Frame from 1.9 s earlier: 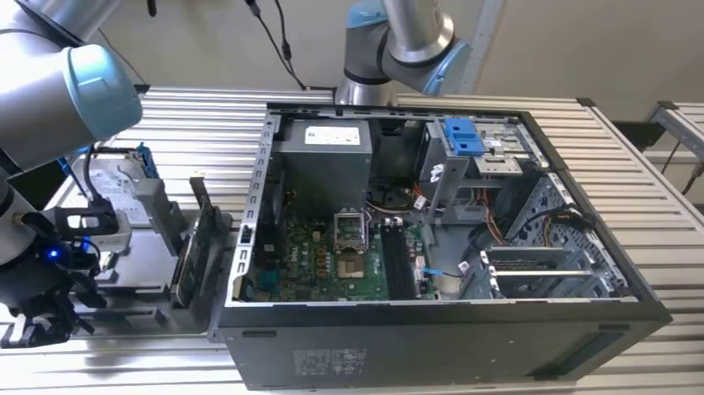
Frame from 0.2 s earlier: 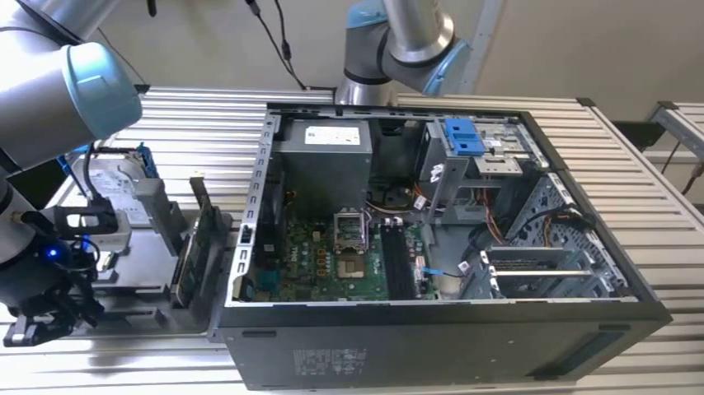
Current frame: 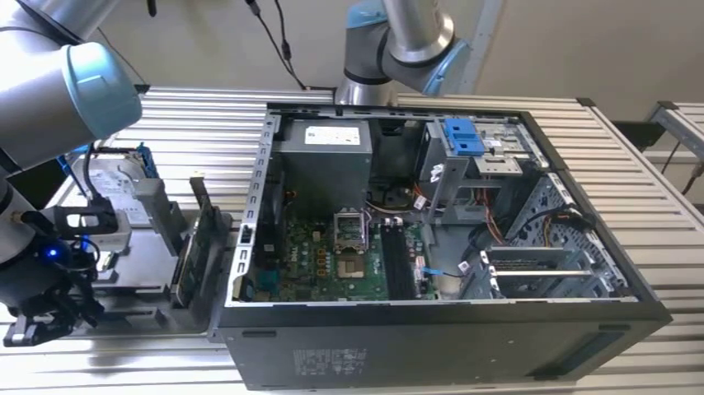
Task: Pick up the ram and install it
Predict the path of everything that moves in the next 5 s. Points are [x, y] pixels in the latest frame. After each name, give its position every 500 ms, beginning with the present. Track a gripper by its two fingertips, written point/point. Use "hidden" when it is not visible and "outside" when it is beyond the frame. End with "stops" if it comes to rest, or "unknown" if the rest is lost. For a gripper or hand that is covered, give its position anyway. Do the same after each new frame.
RAM module: [100, 315] [100, 315] [100, 315] [99, 314] [98, 313] [96, 312] [94, 310] [92, 308] [90, 307] stops
gripper: [100, 315]/[95, 328] [98, 319]/[96, 325] [98, 320]/[96, 323] [97, 320]/[96, 323] [96, 319]/[95, 322] [95, 317]/[93, 320] [93, 315]/[92, 319] [91, 313]/[89, 317] [89, 312]/[87, 315] stops

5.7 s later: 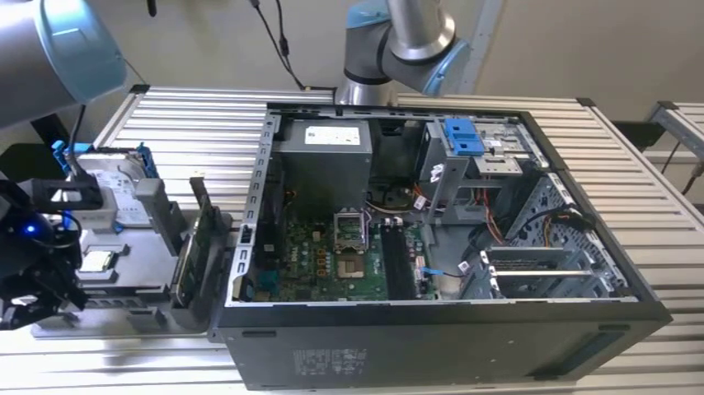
RAM module: [85, 302] [83, 300] [80, 298] [78, 296] [76, 293] [75, 291] [73, 289] [71, 287] [69, 285] [67, 282] [65, 280]
gripper: [84, 307]/[83, 310] [83, 306]/[82, 309] [81, 304]/[80, 308] [79, 302]/[77, 305] [76, 299]/[74, 303] [74, 297]/[72, 300] [72, 295]/[70, 298] [70, 293]/[68, 296] [67, 290]/[65, 294] [64, 288]/[63, 291] [61, 285]/[60, 288]

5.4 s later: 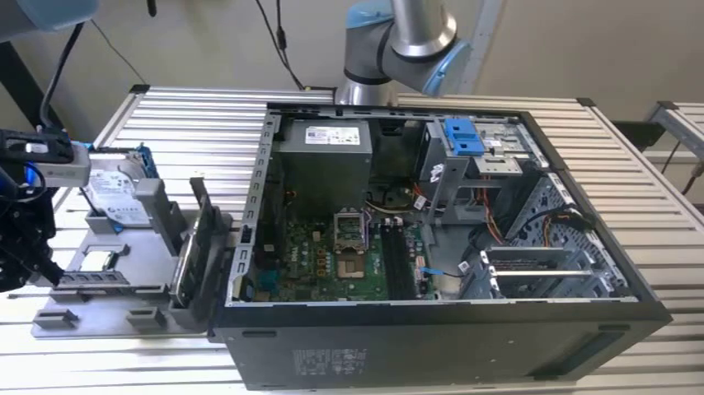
RAM module: [64, 278] [61, 274] [58, 271] [55, 267] [52, 264] [48, 260] [44, 255] [40, 251] [35, 246] [30, 239] [24, 233]
gripper: [59, 283]/[57, 286] [56, 280]/[54, 283] [52, 276]/[50, 280] [49, 273]/[47, 276] [45, 269]/[43, 273] [42, 265]/[40, 269] [37, 261]/[35, 265] [33, 257]/[31, 261] [28, 252]/[25, 256] [22, 246]/[20, 250] [16, 240]/[13, 244]

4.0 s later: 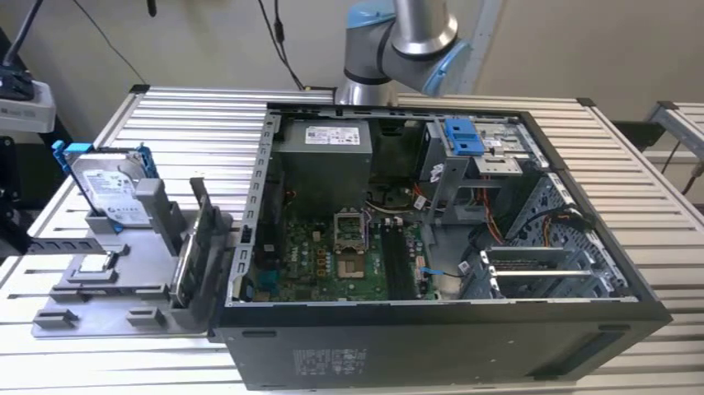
RAM module: [35, 246] [30, 239] [24, 233] [19, 227] [12, 219] [6, 211] [0, 203] [0, 195] [0, 189] stops
gripper: [28, 252]/[25, 256] [22, 246]/[20, 250] [16, 240]/[13, 244] [9, 233]/[6, 237] [1, 226]/outside outside outside outside outside stops

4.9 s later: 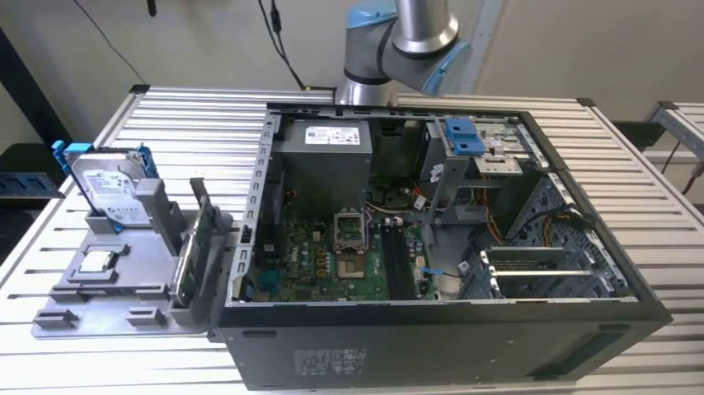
RAM module: [0, 185] [0, 185] [1, 185] [2, 185] [16, 185] [30, 185] [43, 185] [58, 185] [73, 185] [88, 185] [103, 185]
gripper: outside outside outside outside [7, 193]/[4, 197] [20, 193]/[18, 197] [36, 193]/[33, 196] [52, 192]/[49, 196] [67, 192]/[65, 196] [83, 192]/[81, 196] [99, 192]/[97, 196]

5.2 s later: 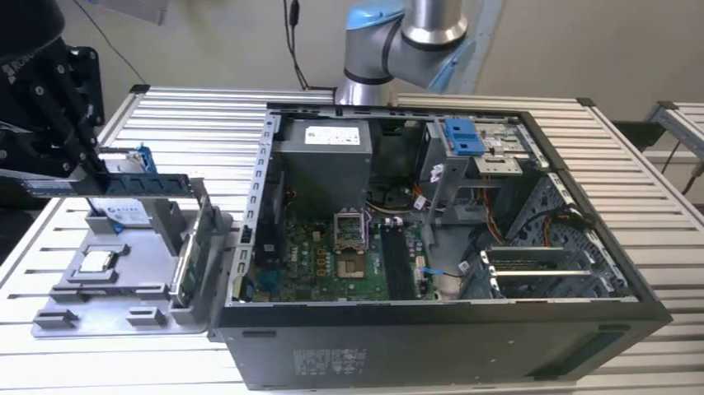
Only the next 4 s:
RAM module: [109, 185] [124, 185] [140, 185] [155, 185] [171, 185] [186, 185] [203, 185] [222, 185] [240, 185]
gripper: [105, 192]/[103, 195] [120, 191]/[119, 195] [135, 191]/[134, 195] [151, 191]/[149, 195] [167, 191]/[165, 194] [183, 191]/[181, 194] [199, 190]/[198, 194] [217, 190]/[216, 194] [235, 190]/[235, 193]

